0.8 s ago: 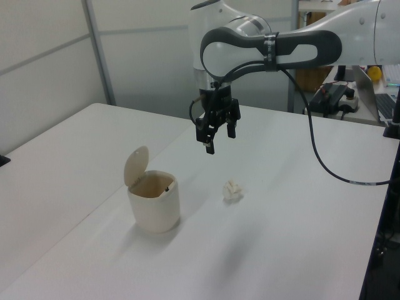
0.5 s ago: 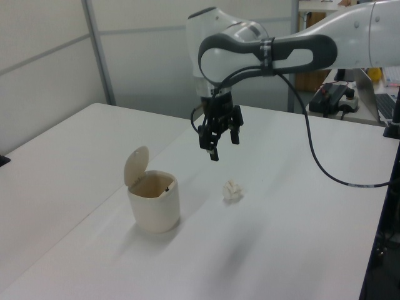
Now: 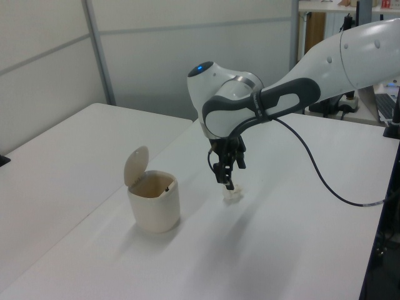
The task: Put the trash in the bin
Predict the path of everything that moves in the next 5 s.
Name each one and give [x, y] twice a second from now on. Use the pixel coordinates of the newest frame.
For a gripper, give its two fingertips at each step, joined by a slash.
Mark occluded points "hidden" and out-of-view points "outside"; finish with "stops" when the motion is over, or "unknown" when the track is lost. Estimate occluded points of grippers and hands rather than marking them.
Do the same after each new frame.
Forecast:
crumpled white paper ball: [233, 190] [233, 190] [233, 190] [233, 190] [233, 187] [214, 170] [180, 162] [157, 182] hidden hidden hidden
gripper: [242, 168]/[231, 188] [241, 168]/[235, 188] [238, 173]/[233, 193] [237, 178]/[231, 198] [236, 183]/[233, 194] [218, 164]/[216, 169] [186, 161]/[183, 167] [165, 167]/[159, 177] [183, 166]/[170, 185] [221, 158]/[205, 178] [241, 116]/[220, 132]

